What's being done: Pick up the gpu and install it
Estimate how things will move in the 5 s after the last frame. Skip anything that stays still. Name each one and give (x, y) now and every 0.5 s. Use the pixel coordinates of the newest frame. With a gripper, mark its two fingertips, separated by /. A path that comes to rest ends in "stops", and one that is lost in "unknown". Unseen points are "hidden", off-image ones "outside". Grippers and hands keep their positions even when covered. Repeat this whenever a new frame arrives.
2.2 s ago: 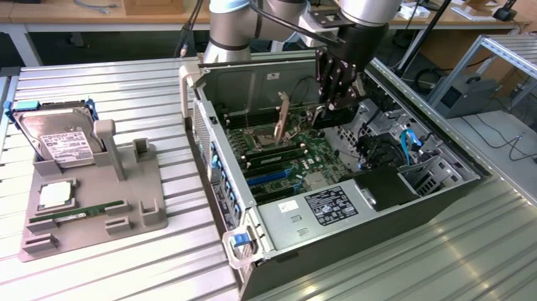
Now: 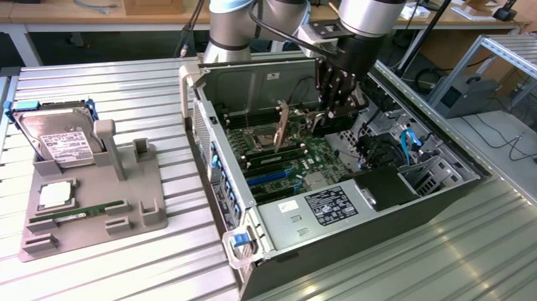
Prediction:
graphics card with metal bracket: (317, 125) (317, 126) (316, 128) (316, 129) (316, 131) (316, 133) (316, 134) (316, 136) (316, 137) stops
black robot gripper: (331, 119)/(328, 114) (331, 120)/(328, 115) (331, 122)/(327, 117) (331, 124)/(327, 119) (331, 126)/(327, 121) (331, 128)/(327, 123) (330, 129)/(327, 124) (330, 131)/(326, 126) (330, 132)/(326, 127) stops

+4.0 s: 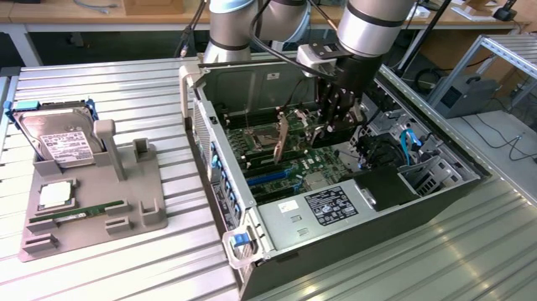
graphics card with metal bracket: (316, 137) (316, 138) (316, 140) (316, 141) (316, 142) (315, 143) (315, 145) (315, 146) (314, 148) (311, 149) (308, 151)
black robot gripper: (330, 132)/(326, 127) (330, 133)/(326, 128) (330, 135)/(326, 130) (330, 136)/(326, 131) (329, 137)/(326, 132) (329, 139)/(326, 134) (329, 140)/(326, 135) (328, 142)/(325, 137) (327, 144)/(323, 139) (323, 146)/(320, 141) (320, 148)/(317, 143)

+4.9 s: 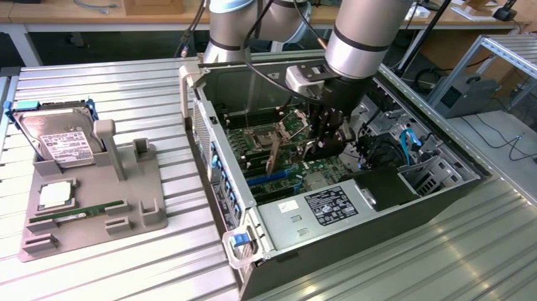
graphics card with metal bracket: (309, 150) (307, 152) (305, 154) (304, 156) (302, 157) stops
black robot gripper: (321, 147)/(317, 142) (319, 149)/(315, 144) (317, 151)/(313, 146) (315, 153)/(311, 148) (313, 155)/(310, 150) stops

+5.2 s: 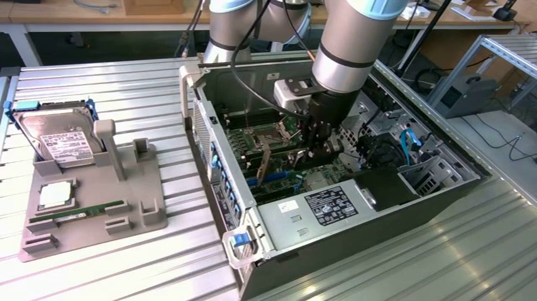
graphics card with metal bracket: (300, 160) (300, 160) (299, 160) (299, 161) (293, 163) (288, 163) (286, 162) (285, 161) (283, 161) (282, 161) (279, 161)
black robot gripper: (310, 157)/(307, 152) (310, 157)/(307, 152) (310, 157)/(307, 152) (310, 158)/(306, 153) (304, 160)/(301, 155) (299, 160)/(296, 155) (296, 160)/(294, 155) (295, 159)/(292, 154) (293, 159)/(291, 154) (291, 159)/(289, 154) (288, 160)/(285, 155)

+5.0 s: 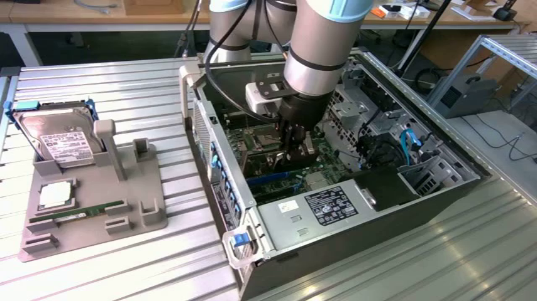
graphics card with metal bracket: (279, 161) (273, 164) (270, 166) stops
black robot gripper: (288, 160)/(285, 155) (282, 162)/(280, 157) (279, 164)/(276, 159) stops

